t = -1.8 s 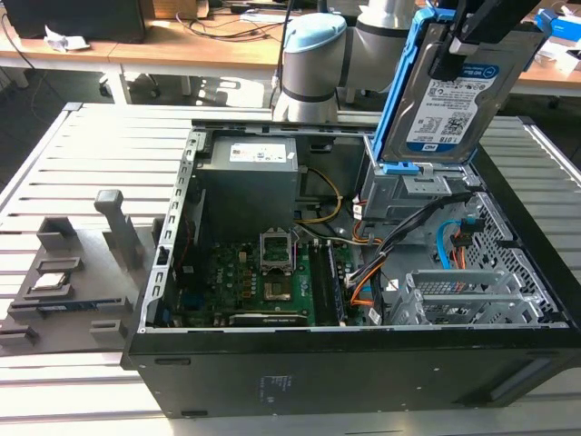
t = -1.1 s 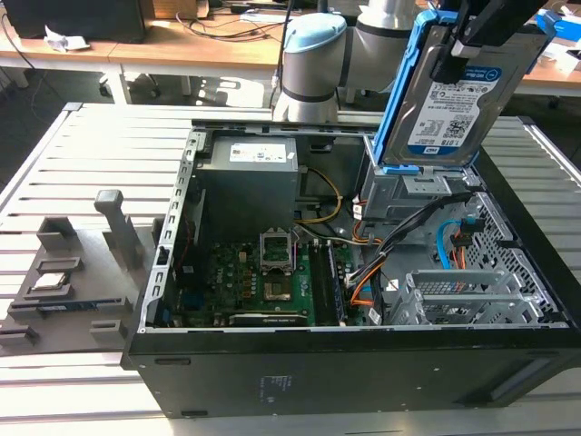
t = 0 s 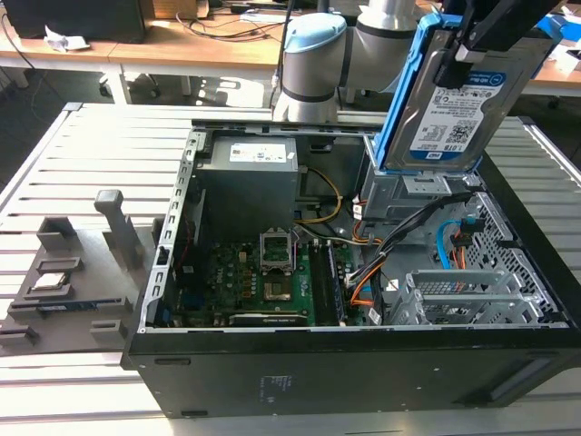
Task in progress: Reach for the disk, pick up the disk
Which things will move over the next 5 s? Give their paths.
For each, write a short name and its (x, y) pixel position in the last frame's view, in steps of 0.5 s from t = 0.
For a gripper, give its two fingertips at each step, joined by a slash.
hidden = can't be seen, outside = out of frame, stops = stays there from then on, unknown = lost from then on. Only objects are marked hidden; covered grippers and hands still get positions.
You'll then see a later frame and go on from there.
hard disk in blue caddy: (459, 95) (462, 98) (464, 101) (466, 104) (468, 106) (469, 108) (471, 110) (473, 114) (475, 116) (477, 119) (480, 122)
gripper: (444, 50)/(455, 66) (446, 52)/(457, 68) (449, 55)/(460, 71) (451, 57)/(462, 74) (452, 59)/(464, 76) (454, 61)/(466, 78) (456, 63)/(468, 81) (458, 65)/(470, 84) (460, 68)/(472, 86) (462, 70)/(474, 89) (464, 73)/(477, 93)

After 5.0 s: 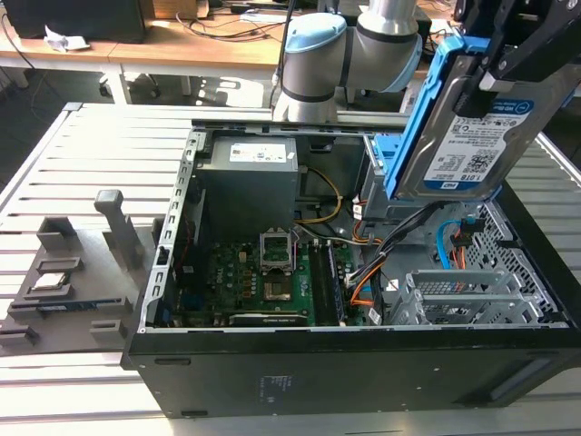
hard disk in blue caddy: (480, 122) (484, 126) (487, 130) (489, 134) (491, 137) (494, 141) (497, 145) (499, 148) (502, 151) (506, 153) (514, 154)
gripper: (464, 73)/(477, 93) (467, 77)/(481, 97) (471, 81)/(485, 101) (473, 84)/(487, 105) (475, 86)/(490, 108) (478, 89)/(492, 111) (481, 93)/(496, 116) (484, 97)/(500, 120) (486, 100)/(503, 123) (489, 103)/(506, 127) (501, 103)/(518, 126)

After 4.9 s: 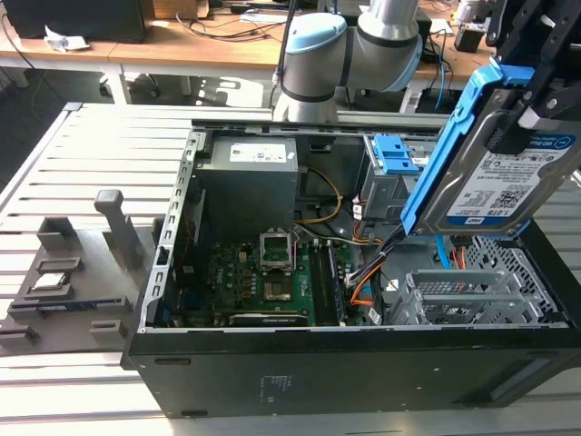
hard disk in blue caddy: (511, 154) (524, 153) (535, 151) (543, 150) (545, 154) (542, 162) (543, 164) (544, 167) (545, 169) (545, 173) (543, 178)
gripper: (497, 103)/(515, 127) (510, 101)/(528, 125) (521, 101)/(539, 124) (531, 100)/(551, 123) (528, 107)/(547, 131) (527, 113)/(546, 136) (528, 115)/(547, 139) (529, 117)/(548, 141) (531, 120)/(550, 144) (531, 122)/(551, 146) (530, 131)/(549, 156)

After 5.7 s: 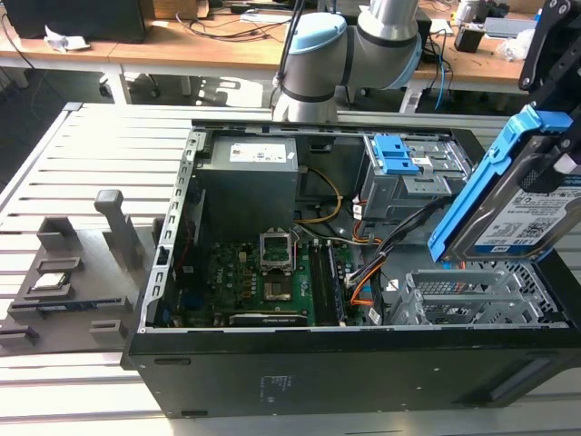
hard disk in blue caddy: (539, 190) (540, 194) (539, 199) (536, 209) (532, 219) (528, 226) (522, 224) (518, 223) (517, 224) stops
gripper: (528, 142)/(546, 168) (527, 147)/(546, 173) (530, 152)/(548, 178) (529, 161)/(548, 187) (524, 175)/(542, 202) (518, 185)/(535, 212) (509, 180)/(525, 206) (506, 184)/(522, 209) (506, 185)/(522, 210) (505, 183)/(521, 209) (503, 181)/(519, 206)

